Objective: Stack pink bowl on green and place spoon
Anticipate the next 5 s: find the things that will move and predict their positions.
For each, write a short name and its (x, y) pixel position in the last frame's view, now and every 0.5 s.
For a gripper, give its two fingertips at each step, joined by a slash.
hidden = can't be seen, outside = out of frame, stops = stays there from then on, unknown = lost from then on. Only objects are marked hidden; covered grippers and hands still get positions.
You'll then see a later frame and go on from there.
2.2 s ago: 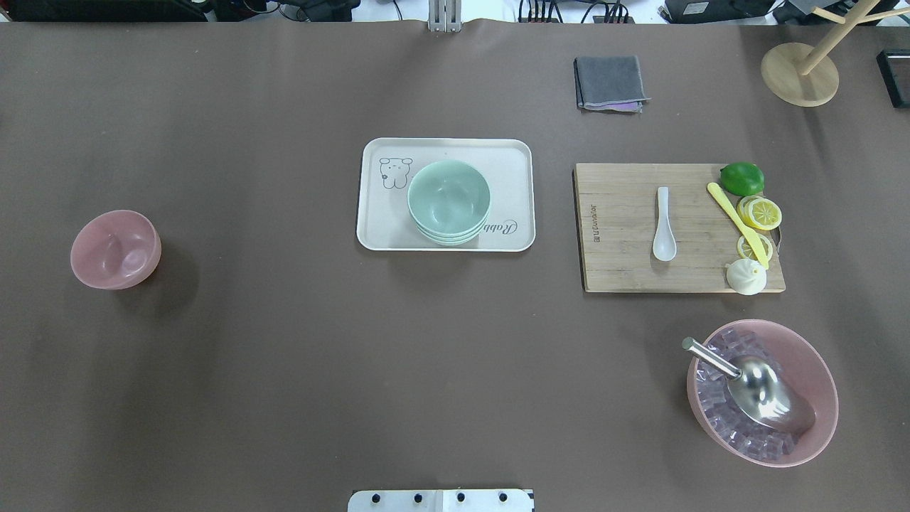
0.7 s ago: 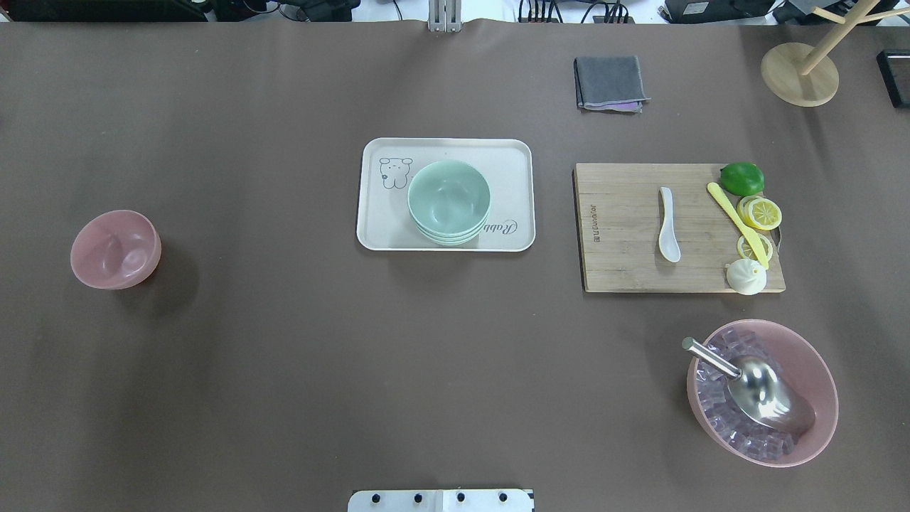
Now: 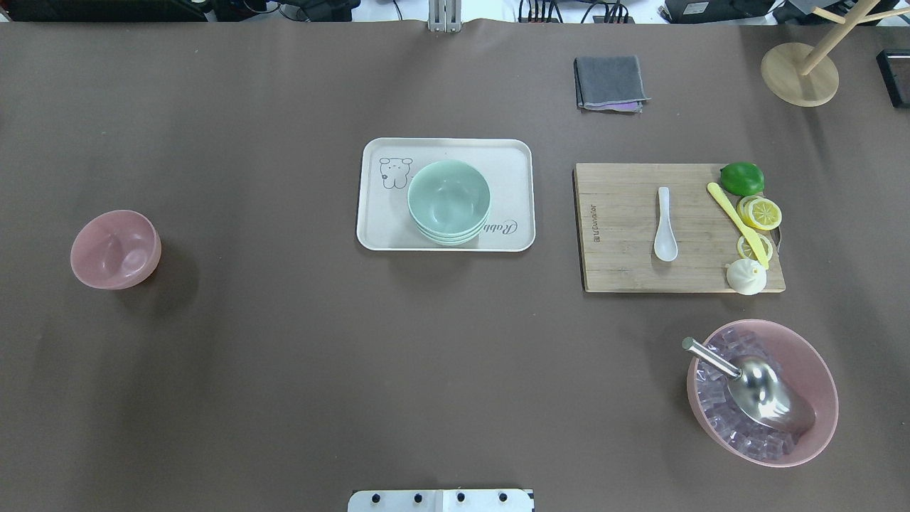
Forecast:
small pink bowl: (115, 250) (115, 250) (115, 250) (115, 250) (115, 250) (115, 250) (116, 251) (143, 238) (240, 196) (391, 165) (440, 186)
robot's left gripper: outside outside outside outside outside (27, 219)/(71, 231) (60, 239)/(87, 247) (101, 239)/(102, 239) (223, 163)/(225, 163) (355, 167)/(357, 167) (397, 183)/(399, 183)
robot's right gripper: outside outside outside outside outside (906, 175)/outside (876, 175)/outside (835, 164)/(888, 160) (751, 164)/(804, 164) (678, 183)/(730, 184) (658, 194)/(708, 196)

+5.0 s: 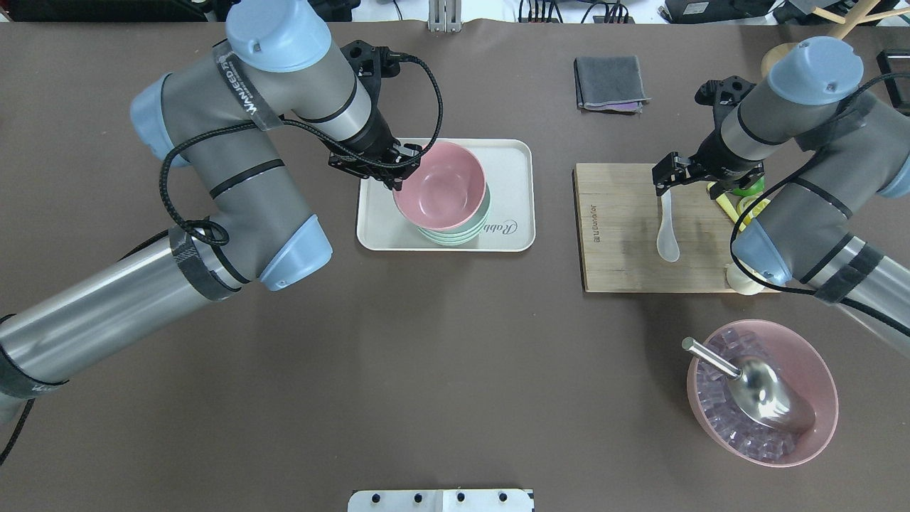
white soup spoon: (667, 229) (667, 229) (666, 228) (664, 228) (557, 200) (450, 172) (460, 184) (466, 191) stops
robot's left gripper: (396, 183)/(398, 183) (402, 180)/(404, 180) (397, 175)/(413, 176) (365, 170)/(416, 173) (271, 174)/(320, 182) (252, 173)/(301, 182) (215, 163)/(264, 172) (28, 141)/(71, 162) outside outside outside
robot's right gripper: (659, 193)/(708, 196) (651, 206)/(700, 208) (650, 213)/(691, 216) (642, 207)/(650, 207) (529, 153)/(537, 157) (454, 150)/(466, 156) (587, 119)/(631, 137) (842, 112)/(891, 115) outside outside outside

